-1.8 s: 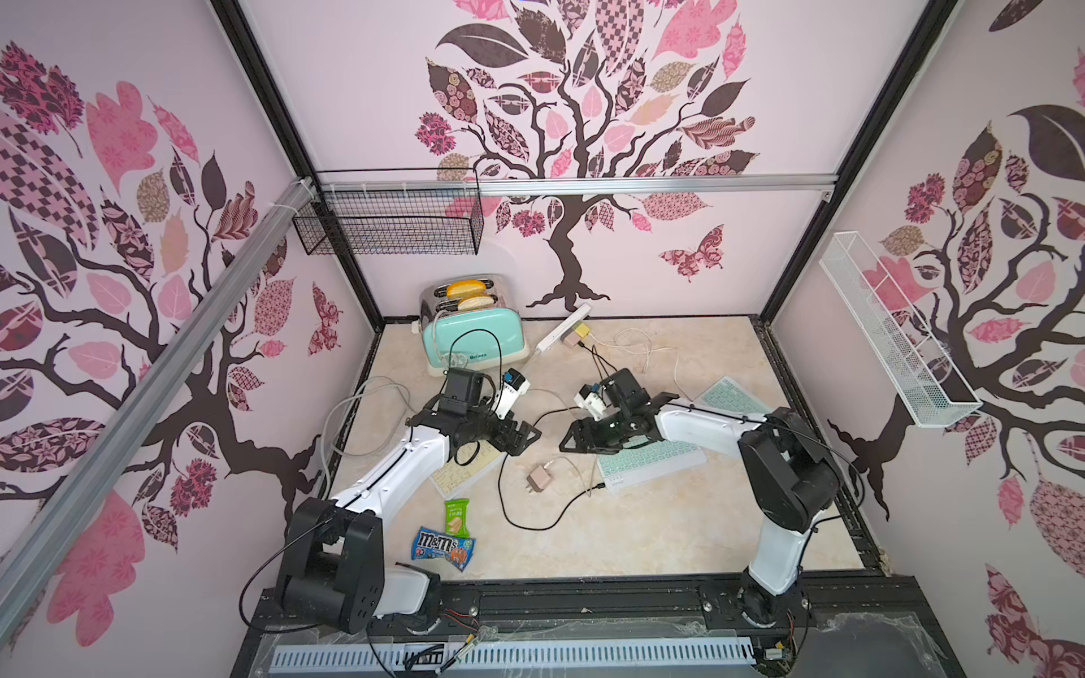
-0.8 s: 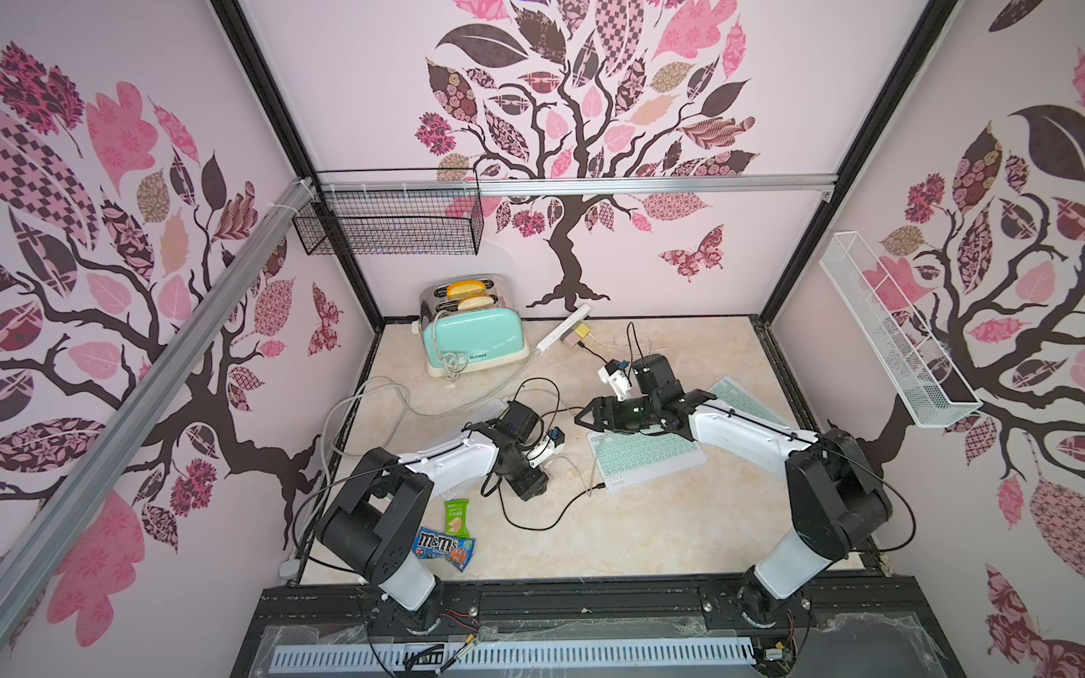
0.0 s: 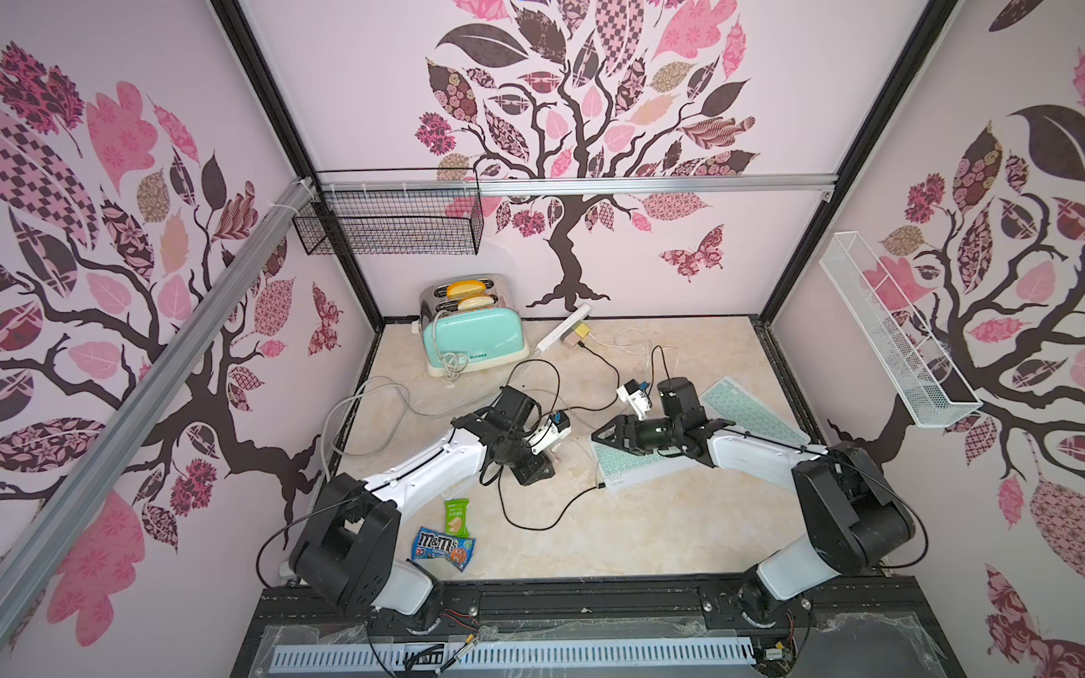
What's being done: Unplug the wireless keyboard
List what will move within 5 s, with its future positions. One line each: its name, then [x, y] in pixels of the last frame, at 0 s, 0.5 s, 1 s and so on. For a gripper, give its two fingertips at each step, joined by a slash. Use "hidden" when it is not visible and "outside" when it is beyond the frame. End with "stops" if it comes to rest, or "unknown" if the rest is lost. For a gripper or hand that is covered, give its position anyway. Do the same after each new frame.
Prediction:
pink charger block: [553, 464] [556, 456] [558, 454] [558, 454] [557, 454] [556, 454] [557, 455] [558, 456] [557, 454] [561, 447] [567, 440]
robot's left gripper: [543, 461]/[551, 474] [548, 453]/[556, 468] [552, 453]/[558, 469] [554, 454]/[560, 470] [553, 455]/[559, 471] [552, 457]/[558, 472] [551, 461]/[556, 475] [554, 461]/[559, 475] [553, 460]/[558, 474] [559, 442]/[564, 457] [562, 440]/[567, 456]
robot's right gripper: [591, 438]/[604, 442] [572, 442]/[575, 437] [566, 444]/[565, 441] [563, 445]/[562, 441] [562, 445]/[561, 442] [562, 450]/[560, 446] [561, 449]/[561, 448] [560, 448]/[559, 445] [558, 444]/[558, 443] [568, 424]/[568, 423] [570, 421]/[569, 420]

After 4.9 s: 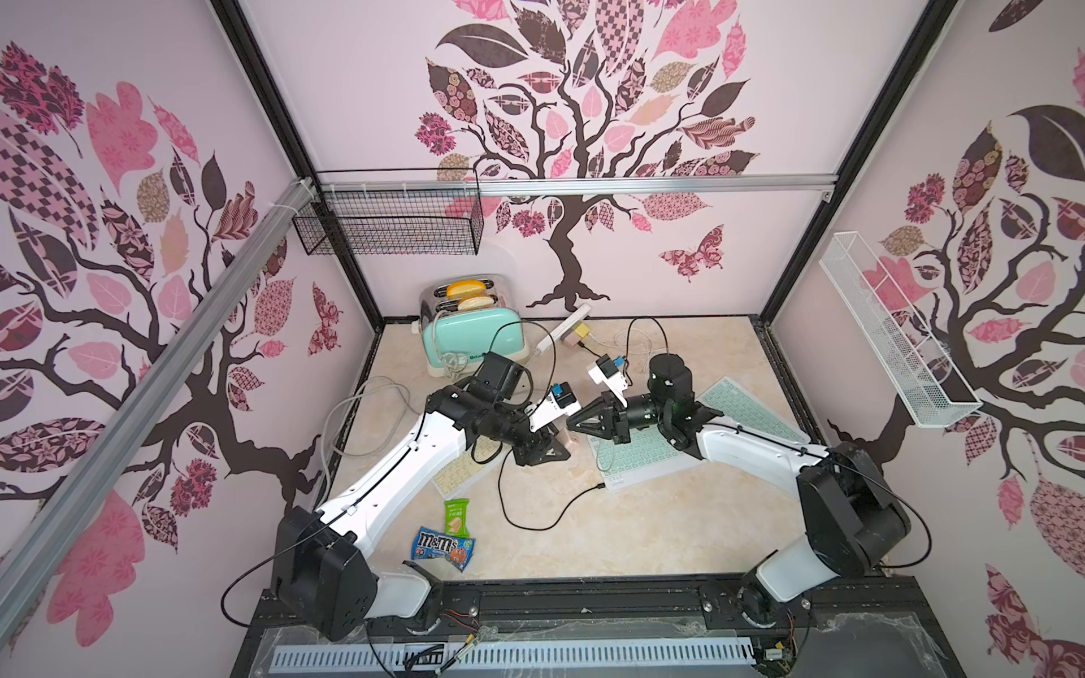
pink charger block: [566, 441] [569, 437] [571, 433] [574, 429] [575, 426] [571, 446] [545, 466] hidden hidden hidden hidden
white charging cable: [583, 427] [585, 426] [586, 424] [588, 423] [588, 421] [592, 411] [593, 400] [584, 406] [576, 415] stops
robot's left gripper: [561, 442]/[567, 457] [563, 433]/[570, 448] [565, 435]/[571, 450] [569, 425]/[576, 441] [570, 429]/[578, 444] [571, 425]/[578, 439] [539, 474]/[549, 485] [476, 434]/[493, 438] [413, 439]/[429, 434] [406, 440]/[422, 435] [402, 439]/[422, 432]
robot's right gripper: [570, 424]/[569, 422] [570, 411]/[570, 410] [573, 414]/[573, 412] [579, 403]/[579, 402] [579, 404]/[578, 403] [583, 397]/[583, 396] [609, 342]/[610, 342] [590, 370]/[590, 369] [569, 397]/[570, 397] stops

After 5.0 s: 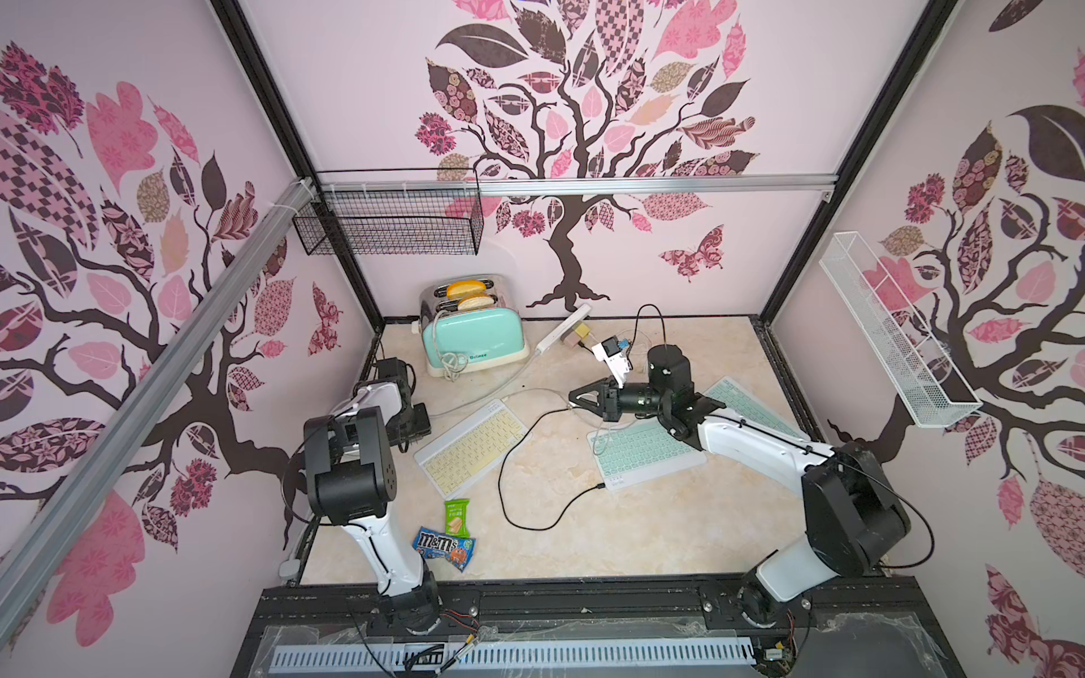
white charging cable: [576, 415] [574, 424] [572, 430] [571, 435] [571, 436] [571, 437] [572, 437] stops
robot's left gripper: [402, 439]/[422, 432] [399, 428]/[424, 419] [419, 426]/[443, 417] [447, 431]/[468, 425] [453, 432]/[473, 427] [455, 432]/[474, 428] [458, 433]/[476, 429] [471, 419]/[487, 416] [512, 403]/[525, 406] [525, 385]/[536, 394] [538, 382]/[541, 385]
robot's right gripper: [569, 398]/[569, 397] [561, 415]/[562, 414] [538, 484]/[546, 479] [539, 461]/[558, 450] [553, 397]/[573, 392] [547, 410]/[563, 406] [551, 403]/[552, 403] [547, 384]/[547, 383] [544, 381]/[544, 381] [542, 382]/[543, 382] [542, 366]/[542, 366]

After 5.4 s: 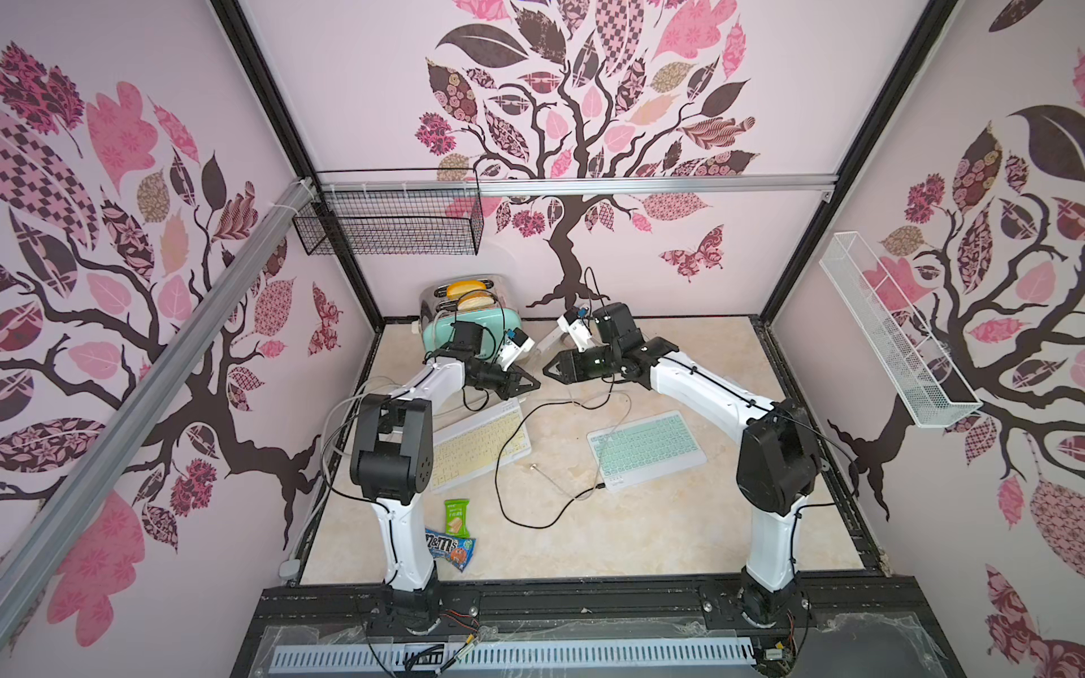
yellow keyboard: [475, 446] [473, 441] [473, 437] [474, 434] [475, 431] [475, 431] [475, 431] [489, 435] [499, 443] stops
robot's left gripper: [537, 383]/[538, 384] [529, 371]/[530, 372] [529, 367]/[530, 367] [529, 365]/[529, 365] [528, 361]/[529, 361] [528, 361]/[529, 361] [528, 361]/[529, 361] [514, 362]/[533, 371] [483, 357]/[511, 365] [480, 393]/[502, 395] [487, 397]/[501, 397]
robot's right gripper: [544, 370]/[557, 368] [586, 367]/[600, 368] [530, 426]/[544, 426] [521, 430]/[533, 433] [528, 426]/[541, 431] [519, 422]/[529, 426] [517, 427]/[519, 428] [526, 424]/[526, 424] [542, 414]/[542, 414] stops

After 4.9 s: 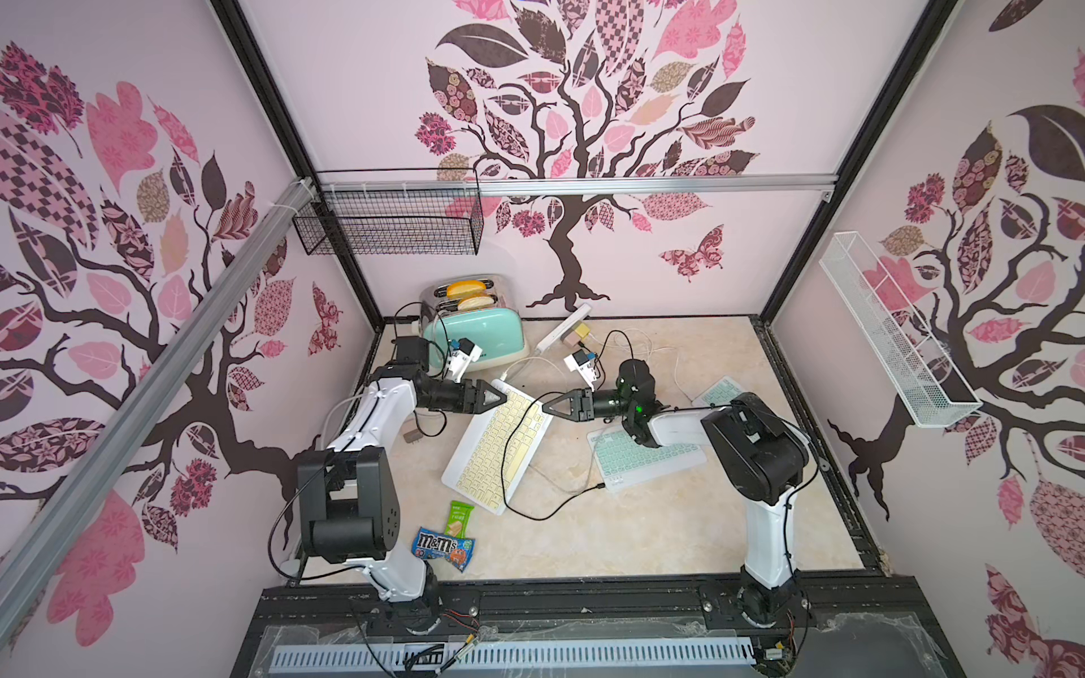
yellow keyboard: [498, 447] [499, 445] [502, 441] [488, 427] [469, 418] [477, 440] [485, 450] [487, 452] stops
robot's left gripper: [489, 398]/[505, 399] [495, 393]/[501, 393] [501, 387]/[501, 387] [489, 363]/[490, 363] [483, 361]/[486, 362] [507, 396]/[509, 398] [513, 404]/[514, 406] [512, 403]/[514, 405] [512, 404]/[513, 406] [514, 408]/[515, 409] [517, 411]/[518, 413]
robot's right gripper: [543, 408]/[543, 408] [545, 403]/[545, 403] [550, 396]/[551, 397] [569, 388]/[579, 387] [568, 383]/[577, 379] [551, 389]/[548, 373] [529, 403]/[524, 394] [528, 400]/[522, 389] [560, 379]/[558, 366] [541, 391]/[538, 381] [528, 396]/[524, 390]

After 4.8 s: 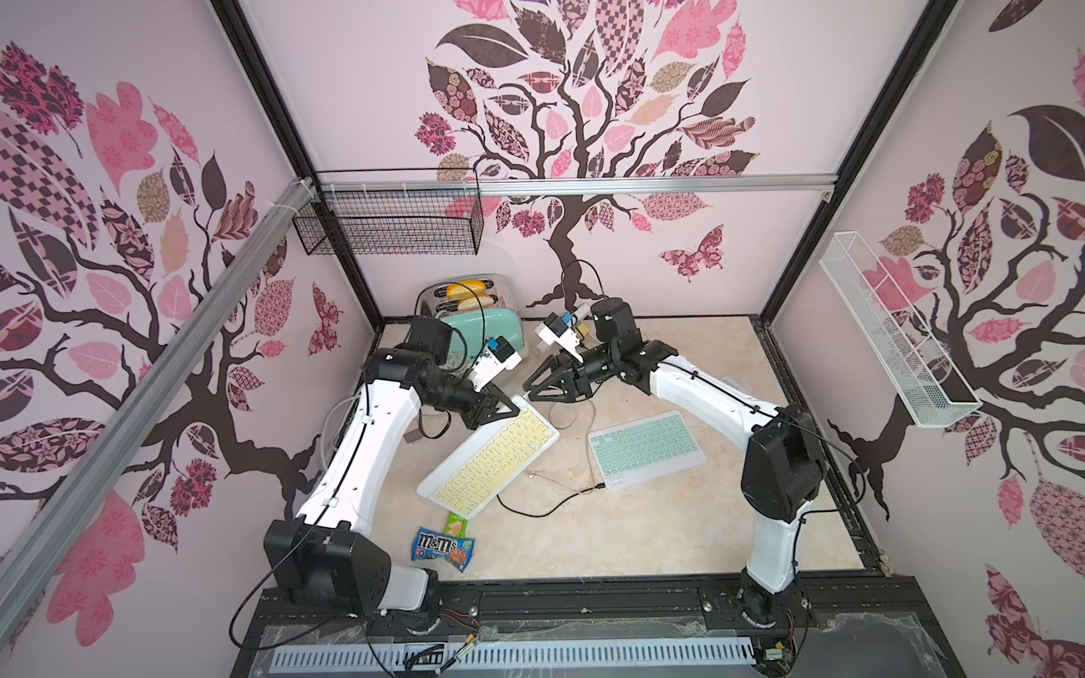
yellow keyboard: [490, 456] [491, 458] [492, 460] [500, 453] [510, 439] [496, 447] [471, 458] [439, 450] [442, 444] [459, 439] [477, 442]
white charging cable: [578, 437] [579, 440] [580, 441] [583, 439] [595, 437] [614, 433] stops
robot's left gripper: [516, 410]/[517, 412] [518, 413]/[519, 414] [519, 414]/[520, 416] [519, 414]/[520, 416] [536, 394]/[538, 396] [529, 398]/[530, 400] [503, 410]/[505, 412] [464, 398]/[466, 399] [471, 393]/[473, 395] [487, 392]/[489, 393] [500, 395]/[502, 396]
robot's right gripper: [530, 397]/[526, 389] [529, 398]/[526, 393] [529, 404]/[528, 402] [533, 401]/[533, 400] [558, 377]/[558, 377] [580, 360]/[580, 360] [601, 344]/[600, 343] [608, 321]/[608, 320] [611, 335]/[611, 334] [606, 339]/[607, 339] [595, 346]/[595, 346]

